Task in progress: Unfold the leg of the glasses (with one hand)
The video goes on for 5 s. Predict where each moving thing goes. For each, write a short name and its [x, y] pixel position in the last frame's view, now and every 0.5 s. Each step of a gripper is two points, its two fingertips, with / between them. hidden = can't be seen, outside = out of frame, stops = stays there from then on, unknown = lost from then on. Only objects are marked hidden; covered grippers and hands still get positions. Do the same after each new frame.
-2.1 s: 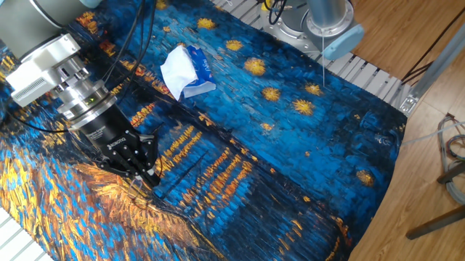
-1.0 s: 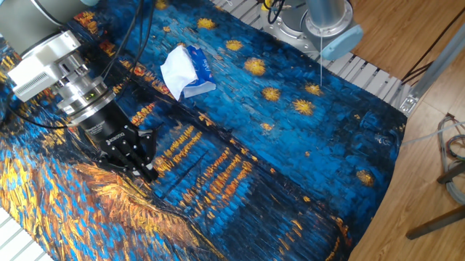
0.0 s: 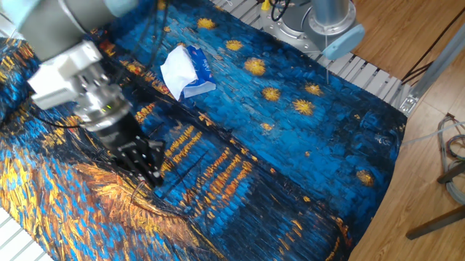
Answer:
thin-framed glasses: [153, 190] [154, 189] [155, 189] [156, 188] [157, 187] [159, 186] [160, 186] [161, 185] [167, 178] [175, 171] [175, 166]
gripper: [162, 182]/[154, 184] [173, 186]/[165, 186] [180, 192]/[170, 189] [182, 199]/[171, 193] [185, 203]/[174, 197] [190, 205]/[180, 198] [191, 206]/[183, 199] [189, 205]/[181, 198] [183, 204]/[180, 201] [176, 197]/[176, 197] [165, 191]/[165, 191]

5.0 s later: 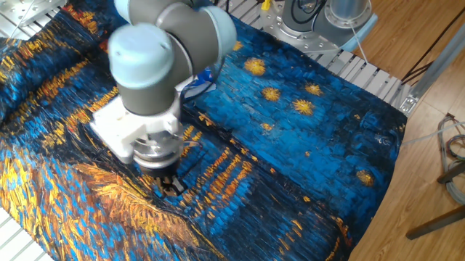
thin-framed glasses: [175, 166] [168, 168] [157, 174] [141, 186] [132, 195] [127, 205] [126, 210] stops
gripper: [165, 191]/[165, 191] [158, 194]/[157, 193] [154, 194]/[153, 194] [142, 201]/[142, 201] [132, 205]/[132, 205] [127, 210]/[126, 210] [125, 214]/[125, 214] [124, 215]/[123, 215] stops

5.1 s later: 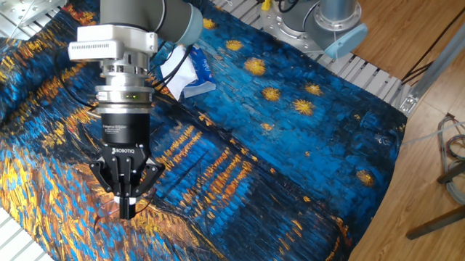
thin-framed glasses: [124, 210] [122, 211] [122, 210] [122, 211] [122, 212] [121, 212] [121, 213] [121, 214] [125, 218] [131, 225] [137, 231]
gripper: [120, 215]/[120, 215] [119, 215]/[119, 215] [119, 215]/[119, 215] [118, 213]/[117, 213] [117, 214]/[117, 214] [118, 216]/[118, 216] [118, 216]/[118, 216] [121, 216]/[115, 215] [132, 216]/[115, 215] [136, 209]/[120, 208] [121, 193]/[120, 193]

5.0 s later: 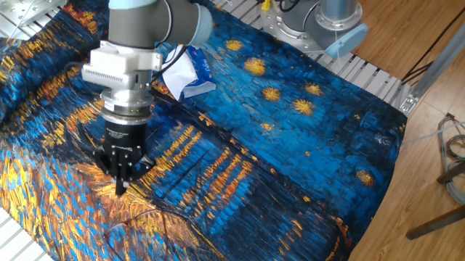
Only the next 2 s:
gripper: [121, 193]/[120, 193] [125, 166]/[124, 166] [126, 151]/[126, 151] [127, 139]/[127, 138] [134, 136]/[133, 136]

